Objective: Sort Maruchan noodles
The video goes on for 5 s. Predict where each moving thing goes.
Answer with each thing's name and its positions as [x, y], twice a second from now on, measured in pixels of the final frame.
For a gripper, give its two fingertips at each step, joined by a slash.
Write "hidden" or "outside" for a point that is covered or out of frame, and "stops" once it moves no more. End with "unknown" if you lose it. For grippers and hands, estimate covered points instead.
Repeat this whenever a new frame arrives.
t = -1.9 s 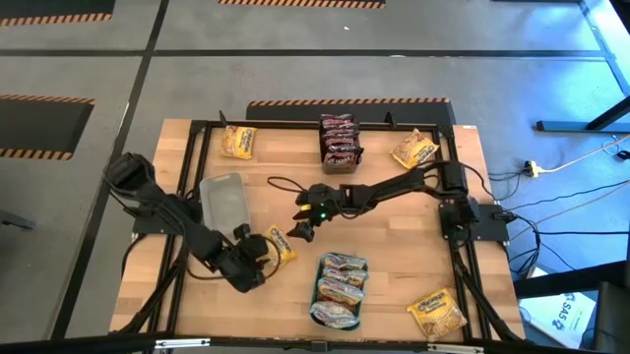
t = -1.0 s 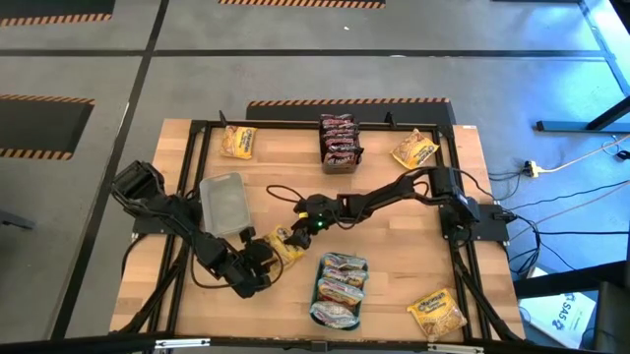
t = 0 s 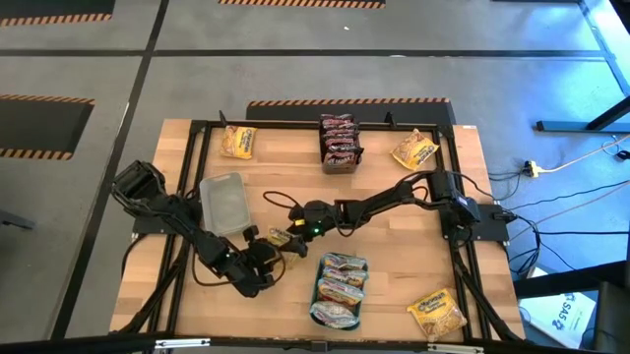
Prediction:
yellow noodle packet: [280, 249] [280, 249] [279, 249] [279, 249] [279, 245] [277, 243] [276, 242] [266, 235] [237, 203] [221, 186] [217, 178]
robot's left gripper: [279, 247]/[282, 257] [279, 247]/[282, 257] [278, 248]/[282, 260] [276, 246]/[279, 262] [272, 225]/[277, 240] [271, 233]/[275, 246] [272, 235]/[274, 241] [262, 231]/[263, 235] [234, 199]/[235, 204] [210, 176]/[212, 180] [212, 175]/[214, 180]
robot's right gripper: [278, 251]/[282, 238] [281, 246]/[282, 240] [280, 243]/[281, 239] [281, 243]/[281, 238] [281, 244]/[280, 238] [277, 240]/[276, 234] [275, 242]/[274, 235] [288, 239]/[286, 222] [302, 236]/[301, 219] stops

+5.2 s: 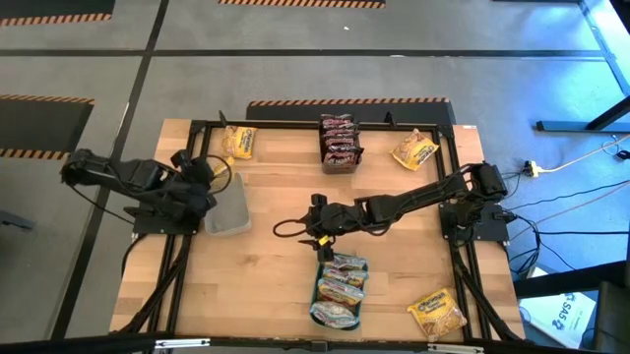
yellow noodle packet: [217, 175] [224, 173] [223, 169] [230, 167] [242, 167] [250, 167] [244, 169] [243, 172] [244, 173] [245, 173] [249, 177]
clear plastic container: [224, 204] [224, 204] [226, 203] [229, 197] [238, 191] [245, 186] stops
robot's left gripper: [212, 173]/[215, 178] [217, 176]/[219, 180] [219, 175]/[222, 179] [233, 171]/[235, 175] [249, 174]/[251, 178] [252, 162]/[253, 167] [245, 153]/[248, 162] [245, 155]/[251, 162] [239, 158]/[247, 166] [240, 162]/[247, 169] [245, 170]/[247, 171]
robot's right gripper: [298, 240]/[297, 223] [300, 241]/[298, 224] [302, 241]/[300, 224] [305, 247]/[302, 230] [307, 251]/[303, 234] [308, 254]/[303, 238] stops

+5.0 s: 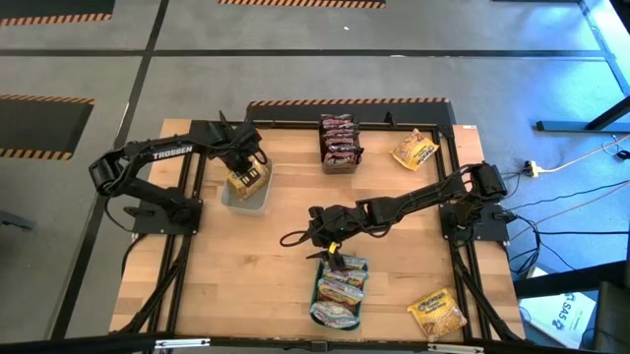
yellow noodle packet: [249, 177] [247, 168] [249, 165] [243, 166] stops
yellow noodle packet: [437, 315] [437, 315] [437, 315] [437, 315] [437, 315] [437, 315] [437, 315] [437, 315] [436, 315] [420, 286] [388, 242]
robot's left gripper: [245, 170]/[247, 171] [247, 162]/[247, 163] [252, 161]/[252, 162] [240, 157]/[242, 163] [251, 158]/[254, 165] [278, 175]/[280, 182] [289, 198]/[290, 207] [289, 207]/[289, 216] stops
robot's right gripper: [306, 258]/[301, 242] [306, 258]/[300, 242] [306, 258]/[300, 242] [306, 258]/[300, 241] [303, 233]/[300, 217] [351, 231]/[353, 215] [389, 265]/[396, 250] [416, 306]/[427, 295] [435, 320]/[438, 318] [416, 282]/[417, 281] [387, 233]/[387, 233]

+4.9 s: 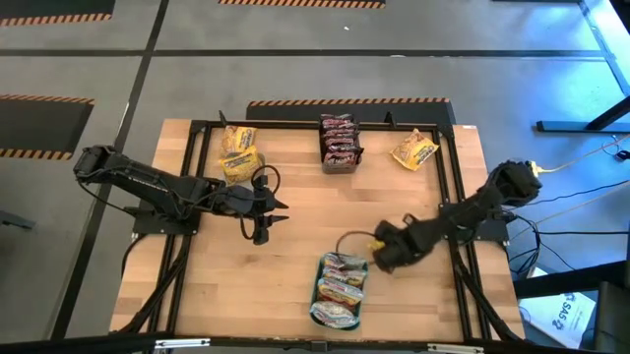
yellow noodle packet: [393, 248] [368, 218] [352, 216] [336, 214] [335, 214] [334, 214] [334, 215] [325, 210] [303, 193] [281, 176] [259, 168]
robot's left gripper: [288, 208]/[289, 217] [288, 208]/[289, 217] [291, 200]/[292, 208] [306, 195]/[311, 205] [321, 199]/[329, 207] [321, 200]/[330, 207] [329, 211]/[336, 217] [336, 214]/[339, 216] [327, 204]/[330, 208] [291, 175]/[293, 182] [246, 165]/[248, 173]
robot's right gripper: [391, 242]/[391, 241] [362, 217]/[362, 216] [330, 214]/[330, 214] [355, 212]/[355, 211] [353, 221]/[353, 220] [348, 219]/[348, 218] [347, 220]/[347, 219] [347, 219]/[347, 218] [349, 227]/[349, 226] [346, 220]/[347, 219] [337, 198]/[337, 197]

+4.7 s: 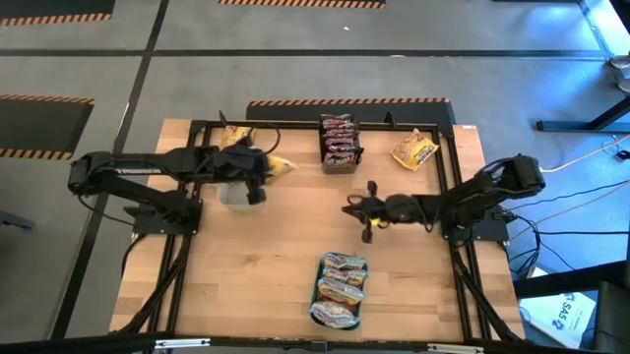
yellow noodle packet: [272, 169] [251, 168] [244, 168] stops
robot's left gripper: [273, 166]/[275, 174] [246, 168]/[247, 175] [251, 174]/[252, 182] [252, 164]/[254, 174] [254, 158]/[258, 168] [287, 179]/[290, 189] [296, 192]/[298, 203] [296, 191]/[297, 202] [295, 190]/[297, 201] stops
robot's right gripper: [342, 210]/[342, 209] [330, 196]/[330, 195] [331, 205]/[331, 204] [331, 209]/[331, 209] [330, 207]/[330, 206] [350, 196]/[350, 195] [382, 179]/[382, 178] [413, 145]/[413, 145] [410, 139]/[410, 138] [400, 143]/[401, 143] [399, 158]/[400, 158]

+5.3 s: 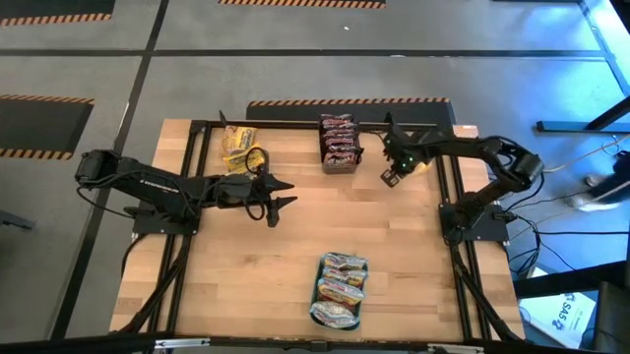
yellow noodle packet: [411, 160] [409, 164] [407, 168] [386, 189] [361, 204] [356, 207] [356, 207] [356, 207] [356, 213] [357, 212] [359, 205]
robot's left gripper: [295, 187]/[297, 197] [294, 187]/[297, 197] [294, 187]/[297, 197] [294, 187]/[297, 197] [295, 191]/[297, 201] [310, 199]/[313, 210] [335, 203]/[339, 213] [339, 207]/[342, 217] [338, 207]/[341, 217] [337, 206]/[341, 216] [327, 204]/[330, 214]
robot's right gripper: [396, 172]/[397, 172] [403, 149]/[403, 149] [406, 159]/[406, 159] [382, 185]/[383, 184] [354, 201]/[354, 201] [364, 191]/[364, 191] [370, 184]/[372, 181] [360, 198]/[364, 190] [356, 211]/[359, 204] [355, 209]/[357, 206] [356, 200]/[357, 197]

